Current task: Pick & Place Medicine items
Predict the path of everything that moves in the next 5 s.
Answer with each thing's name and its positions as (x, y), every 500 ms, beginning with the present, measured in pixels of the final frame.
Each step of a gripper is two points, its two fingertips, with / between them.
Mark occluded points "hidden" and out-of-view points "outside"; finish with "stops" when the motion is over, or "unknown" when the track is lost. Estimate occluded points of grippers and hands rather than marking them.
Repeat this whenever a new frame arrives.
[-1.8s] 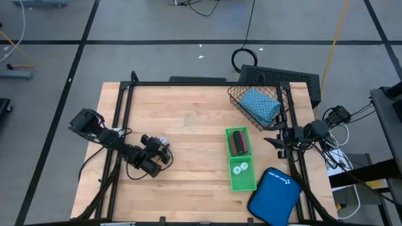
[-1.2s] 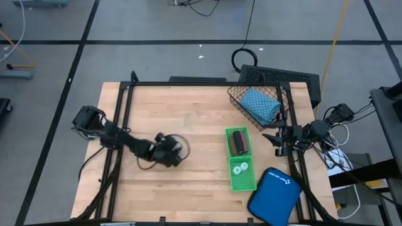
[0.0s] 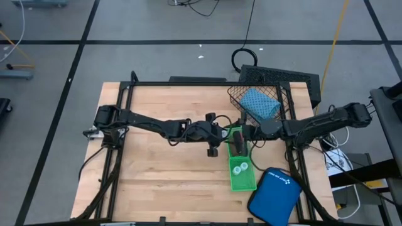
small clear bottle with white cap: (224, 134) (224, 135) (224, 135) (240, 157) (246, 177) (242, 183) (239, 181) (239, 181) (239, 181) (241, 181) (243, 182)
robot's left gripper: (228, 131)/(228, 137) (226, 131)/(227, 138) (226, 131)/(227, 139) (220, 122)/(221, 136) (221, 114)/(225, 127) stops
robot's right gripper: (224, 140)/(224, 128) (220, 141)/(220, 130) (221, 137)/(221, 131) (239, 153)/(237, 147) (246, 180)/(243, 175) (243, 187)/(240, 182) (238, 185)/(235, 180) (238, 187)/(234, 179) (238, 186)/(234, 179) (242, 184)/(238, 175) (249, 184)/(243, 176)

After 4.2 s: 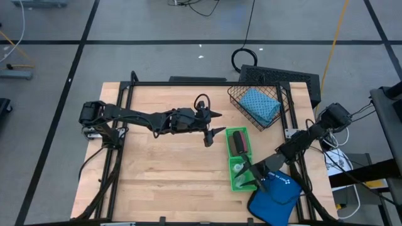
small clear bottle with white cap: (239, 181) (242, 182) (244, 183) (247, 182) (250, 180) stops
robot's left gripper: (222, 115)/(226, 127) (222, 115)/(226, 127) (222, 114)/(225, 127) (215, 115)/(218, 128) (185, 110)/(186, 125) (176, 109)/(178, 120) (159, 110)/(161, 122) (159, 113)/(161, 123) (158, 114)/(160, 124) stops
robot's right gripper: (238, 186)/(234, 179) (247, 183)/(241, 174) (248, 183)/(242, 175) (253, 181)/(248, 172) (269, 165)/(263, 155) (270, 145)/(267, 135) (270, 130)/(269, 120) (263, 131)/(264, 122) stops

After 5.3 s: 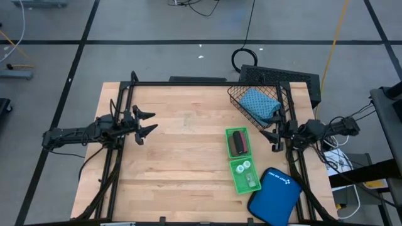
robot's left gripper: (156, 115)/(158, 125) (157, 116)/(159, 127) (159, 122)/(159, 134) stops
robot's right gripper: (259, 131)/(259, 122) (254, 132)/(255, 123) (252, 133)/(253, 123) (252, 134)/(253, 124) (252, 134)/(252, 125) (252, 134)/(252, 125) (251, 138)/(251, 128) stops

